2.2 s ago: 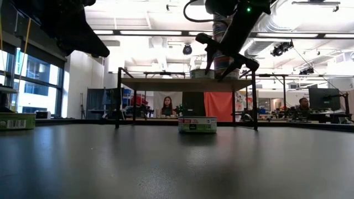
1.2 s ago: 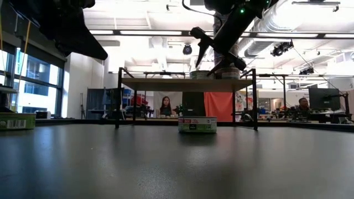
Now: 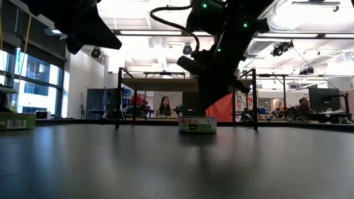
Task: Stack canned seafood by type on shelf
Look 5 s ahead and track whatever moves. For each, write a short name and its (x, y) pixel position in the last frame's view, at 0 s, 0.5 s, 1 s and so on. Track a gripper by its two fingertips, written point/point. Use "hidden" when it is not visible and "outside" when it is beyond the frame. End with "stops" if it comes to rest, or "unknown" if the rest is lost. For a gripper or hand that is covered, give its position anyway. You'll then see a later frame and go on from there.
green and white tuna can: (197, 125) (184, 126) (171, 127) (160, 128) (152, 128) (143, 128) (126, 119) (109, 111) (99, 110) (96, 111) (104, 103)
left gripper: (119, 49)/(122, 45) (129, 74)/(132, 70) (139, 99)/(142, 95) (143, 114)/(146, 111) (137, 114)/(140, 111) (131, 114)/(134, 111) (96, 95)/(100, 92) (62, 77)/(66, 73) (49, 38)/(52, 34) outside outside
right gripper: (201, 109)/(204, 110) (204, 111)/(208, 113) (207, 114)/(211, 116) (203, 117)/(207, 118) (188, 119)/(192, 121) (174, 122)/(177, 124) (146, 69)/(151, 71) (118, 16)/(125, 18) (85, 30)/(103, 42) (87, 95)/(115, 97) (92, 100)/(118, 97)

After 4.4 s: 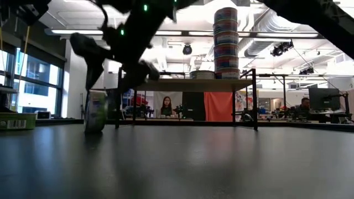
green and white tuna can: (96, 111) (98, 112) (128, 71) (155, 45) (169, 50) (169, 62) (167, 68) (169, 69) (172, 70) (171, 71) (171, 73)
left gripper: outside outside (59, 3)/(62, 1) (72, 4)/(75, 1) (98, 7)/(100, 3) (111, 11)/(113, 6) (113, 14)/(115, 8) (112, 14)/(115, 8) (112, 13)/(114, 8) (109, 13)/(111, 8) (107, 15)/(109, 10)
right gripper: (87, 92)/(115, 95) (85, 108)/(113, 106) (124, 67)/(137, 63) (152, 39)/(163, 43) (165, 43)/(176, 53) (167, 55)/(173, 66) (165, 60)/(169, 72) (166, 62)/(173, 75) (168, 63)/(177, 78) (167, 62)/(176, 78) (169, 60)/(181, 73)

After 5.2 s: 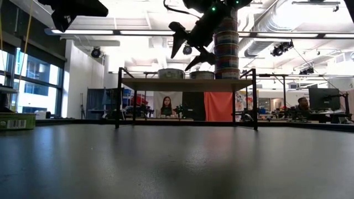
green tuna can with blue logos: hidden hidden hidden hidden hidden (139, 129) (174, 129) (174, 129) (174, 129) (173, 129) (170, 123)
left gripper: (106, 16)/(108, 11) (91, 17)/(94, 13) (71, 19)/(74, 15) outside outside (135, 106)/(140, 104) (163, 85)/(167, 82) (156, 85)/(160, 81) (157, 99)/(160, 94) (154, 107)/(157, 102) (150, 113)/(154, 108)
right gripper: (171, 59)/(185, 71) (173, 45)/(190, 61) (180, 34)/(202, 54) outside outside (275, 88)/(280, 90) (221, 102)/(225, 104) (202, 124)/(205, 126) (198, 125)/(202, 127) (196, 124)/(200, 126) (192, 109)/(195, 112)

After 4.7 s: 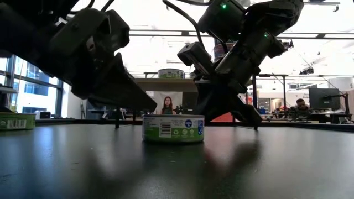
green tuna can with blue logos: (173, 129) (168, 118) (161, 110) (155, 107) (156, 108) (160, 107) (163, 105) (163, 59) (171, 46) (174, 57) (171, 61)
left gripper: (154, 110)/(158, 105) (148, 114)/(151, 109) (141, 126)/(145, 121) (106, 118)/(110, 113) (85, 84)/(89, 79) (86, 69)/(89, 63) (87, 68)/(90, 62) (94, 65)/(96, 60) (98, 56)/(101, 50) (100, 49)/(102, 43) (101, 45)/(103, 39)
right gripper: (196, 124)/(200, 126) (188, 99)/(192, 103) (179, 82)/(183, 87) (170, 35)/(173, 39) (163, 27)/(167, 30) (160, 55)/(168, 58) (159, 78)/(171, 83) (161, 45)/(169, 47) (172, 37)/(173, 40) (176, 50)/(174, 55) (173, 53)/(171, 58)

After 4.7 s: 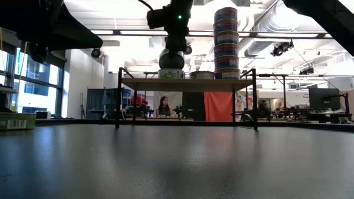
green can with gold rim: (13, 122) (13, 122) (13, 122) (13, 122) (13, 122) (13, 122) (13, 122) (13, 122) (13, 122) (13, 122) (82, 124)
left gripper: (101, 48)/(103, 41) (101, 43)/(103, 37) (102, 39)/(104, 33) (79, 53)/(81, 49) (40, 81)/(44, 77) (33, 98)/(37, 95) (42, 103)/(46, 100) (40, 90)/(44, 87) (10, 96)/(11, 94) (0, 112)/(3, 109) (79, 116)/(84, 114)
right gripper: (174, 53)/(172, 59) (172, 53)/(170, 58) (170, 52)/(168, 57) (177, 49)/(176, 53) (190, 44)/(191, 47) (217, 51)/(221, 53) (258, 62)/(261, 64) (271, 63)/(275, 65) (266, 58)/(270, 60) (259, 52)/(263, 55) (259, 51)/(262, 53)

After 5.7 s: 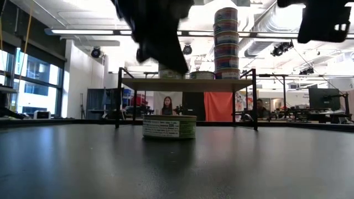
green can with gold rim: (169, 127) (169, 127) (169, 127) (169, 127) (169, 127) (169, 127) (166, 125) (162, 114) (160, 108) (158, 107) (153, 108)
left gripper: (183, 75)/(188, 71) (162, 49)/(166, 44) (160, 95)/(163, 89) (164, 83)/(167, 77) (157, 96)/(160, 91) (151, 110)/(154, 104) (149, 115)/(152, 110) (145, 115)/(148, 110) (141, 119)/(145, 114) (139, 126)/(142, 121) (139, 130)/(142, 125)
right gripper: (298, 40)/(304, 43) (220, 70)/(225, 73) (201, 107)/(204, 110) (196, 122)/(199, 124) (196, 122)/(199, 125) (196, 123)/(200, 125) (191, 116)/(195, 120) (179, 94)/(183, 97) (162, 64)/(166, 69) (148, 42)/(151, 47) (152, 44)/(155, 49)

